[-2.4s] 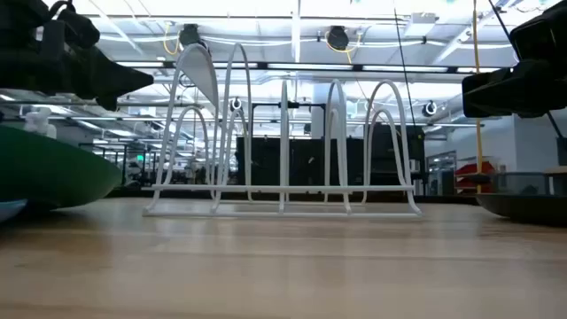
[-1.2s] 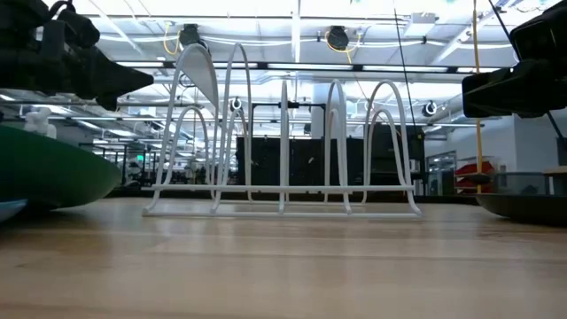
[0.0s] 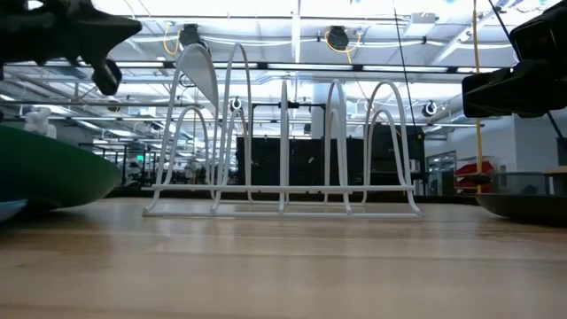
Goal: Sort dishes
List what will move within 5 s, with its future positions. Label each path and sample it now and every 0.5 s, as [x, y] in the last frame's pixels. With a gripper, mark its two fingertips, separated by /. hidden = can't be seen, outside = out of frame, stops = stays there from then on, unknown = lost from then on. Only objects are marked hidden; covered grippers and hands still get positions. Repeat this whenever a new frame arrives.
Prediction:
robot's left gripper: [140, 26]/[140, 25] [112, 55]/[111, 54] [86, 141]/[76, 134] [77, 174]/[62, 172] [70, 156]/[65, 151] [87, 112]/[90, 100] [59, 161]/[62, 157] [61, 183]/[58, 182] [70, 186]/[65, 188] [90, 177]/[81, 177] [98, 179]/[88, 177]

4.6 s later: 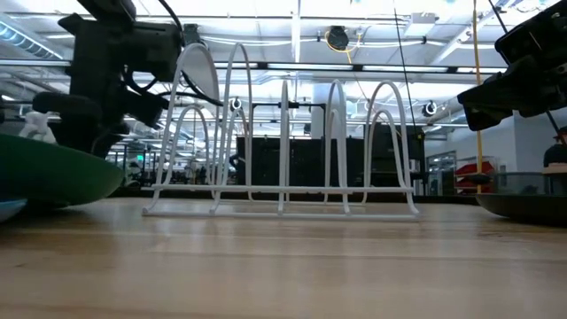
green plate: [20, 170] [20, 170] [20, 170] [20, 170] [20, 170] [20, 170] [20, 170] [23, 168] [41, 175] [57, 157] [95, 101]
white wire dish rack: [282, 142] [282, 142] [282, 142] [282, 142] [282, 142] [282, 142] [282, 142] [282, 142] [282, 142] [294, 142] [330, 142]
robot's left gripper: [93, 178]/[81, 178] [98, 179]/[87, 176] [100, 180]/[89, 175] [93, 178]/[89, 176] [53, 166]/[44, 163] [54, 183]/[44, 181] [56, 195]/[47, 192] [57, 198]/[52, 197] [43, 188]/[42, 188] [55, 140]/[55, 139] [108, 87]/[108, 86]

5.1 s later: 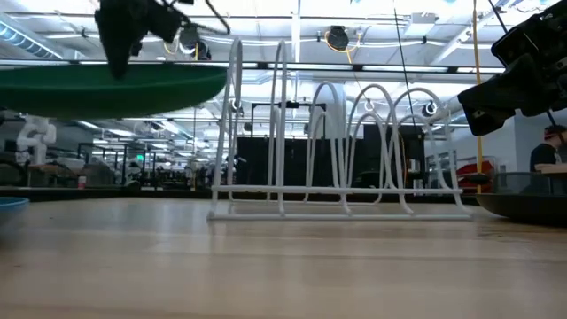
green plate: [103, 90] [176, 27] [252, 0] [279, 0] [272, 0] [267, 0] [265, 0] stops
white wire dish rack: [337, 142] [349, 142] [349, 142] [349, 142] [349, 142] [349, 142] [349, 142] [348, 142] [340, 141] [329, 141] [318, 140]
robot's left gripper: [117, 76]/[117, 75] [154, 24]/[154, 24] outside outside outside outside outside outside outside outside outside
robot's right gripper: [458, 98]/[458, 98] [458, 98]/[458, 98] [458, 98]/[458, 98] [454, 59]/[454, 59] [452, 61]/[452, 61] [435, 77]/[435, 77] [435, 106]/[435, 106] [437, 109]/[437, 109] [430, 99]/[430, 99] [419, 99]/[419, 99] [405, 102]/[405, 102]

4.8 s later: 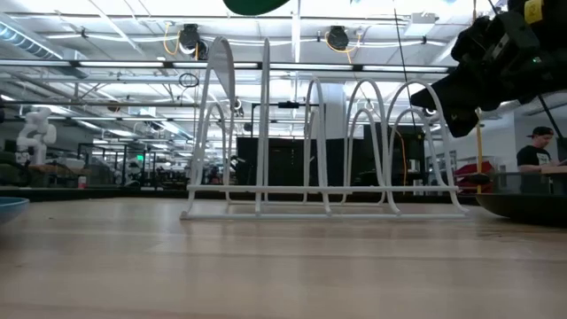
robot's right gripper: [410, 99]/[410, 99] [401, 100]/[401, 100] [408, 109]/[408, 109] [427, 122]/[427, 122] [430, 134]/[430, 134] [419, 128]/[419, 128] [417, 135]/[417, 135] [433, 158]/[433, 158] [438, 76]/[438, 76] outside outside

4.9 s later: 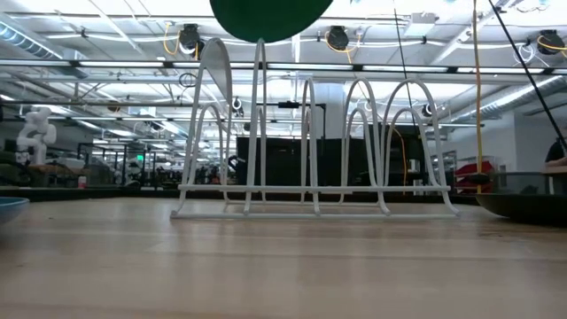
green plate: [273, 0] [272, 0] [273, 0] [278, 0] [283, 0] [290, 0] [296, 0] [302, 0] [291, 0] [275, 16] [258, 51]

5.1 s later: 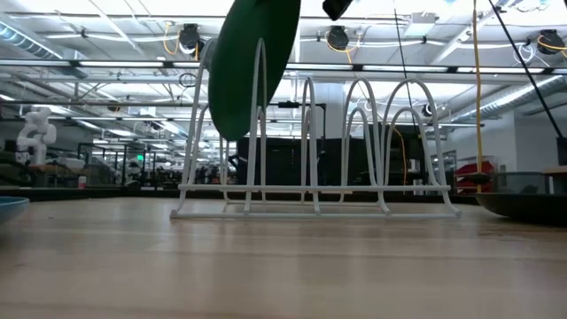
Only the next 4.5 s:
green plate: [255, 58] [246, 57] [225, 121] [224, 120] [223, 119] [222, 118] [224, 119] stops
white wire dish rack: [313, 140] [299, 140] stops
robot's left gripper: outside outside outside outside [211, 10]/[215, 3] [169, 16]/outside [68, 62]/[44, 43] [15, 155]/outside [40, 175]/[6, 166] [41, 178]/[3, 170]
robot's right gripper: [259, 0]/outside [251, 2]/outside [252, 4]/outside outside outside outside outside outside outside outside

